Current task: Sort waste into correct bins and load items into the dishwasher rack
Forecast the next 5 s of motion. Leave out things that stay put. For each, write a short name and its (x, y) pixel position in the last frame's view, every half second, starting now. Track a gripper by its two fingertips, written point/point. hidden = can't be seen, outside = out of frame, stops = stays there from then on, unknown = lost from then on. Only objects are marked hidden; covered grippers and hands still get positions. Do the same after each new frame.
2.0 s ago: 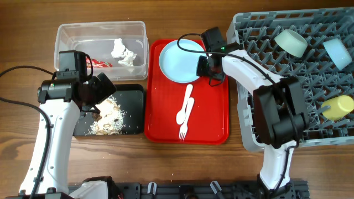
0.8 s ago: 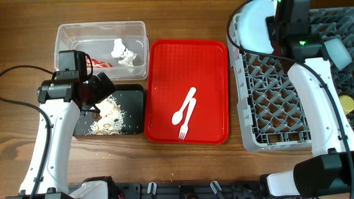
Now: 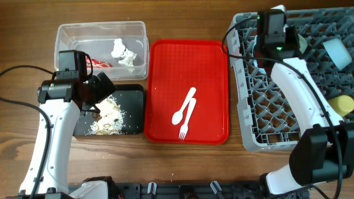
white plastic fork: (188, 119) (188, 119) (188, 119) (188, 119) (188, 119) (190, 118) (201, 113) (241, 86) (255, 84) hidden hidden
robot's right gripper: (288, 36)/(289, 36) (256, 40)/(274, 37) (200, 81)/(214, 81) (182, 121)/(197, 124) (181, 129)/(195, 131) (186, 129)/(192, 130) (199, 124)/(204, 125) (240, 88)/(246, 89) (252, 95)/(258, 95) (254, 97)/(260, 97) (244, 87)/(261, 87)

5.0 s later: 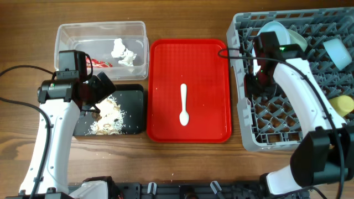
white plastic spoon: (184, 105) (184, 105) (184, 105) (185, 103) (183, 102) (183, 102) (183, 102) (185, 103) (223, 90) (250, 80) hidden
robot's left gripper: (87, 106)/(110, 88) (87, 106)/(110, 88) (87, 106)/(110, 88) (87, 106)/(110, 88) (87, 106)/(110, 88) (87, 106)/(110, 88) (87, 106)/(110, 88) (87, 106)/(110, 88) (87, 106)/(110, 88) (87, 106)/(110, 88) (102, 96)/(127, 83)
robot's right gripper: (248, 92)/(264, 93) (190, 98)/(206, 96) (176, 122)/(191, 120) (182, 121)/(189, 120) (227, 86)/(233, 87) (190, 96)/(205, 97) (176, 106)/(189, 110) (187, 108)/(188, 108) (214, 86)/(215, 86) (254, 87)/(256, 87) (241, 79)/(259, 79)

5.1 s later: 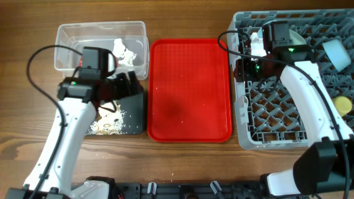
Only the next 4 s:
robot's left gripper: (112, 92)/(138, 84) (105, 103)/(133, 96) (96, 119)/(125, 115) (96, 119)/(125, 115) (96, 119)/(126, 115) (96, 119)/(126, 115) (96, 119)/(126, 115) (91, 114)/(119, 109) (97, 104)/(125, 106)
robot's right gripper: (235, 74)/(253, 75) (252, 84)/(255, 85) (248, 103)/(278, 104) (249, 102)/(279, 101) (248, 102)/(278, 96) (241, 105)/(271, 99) stops

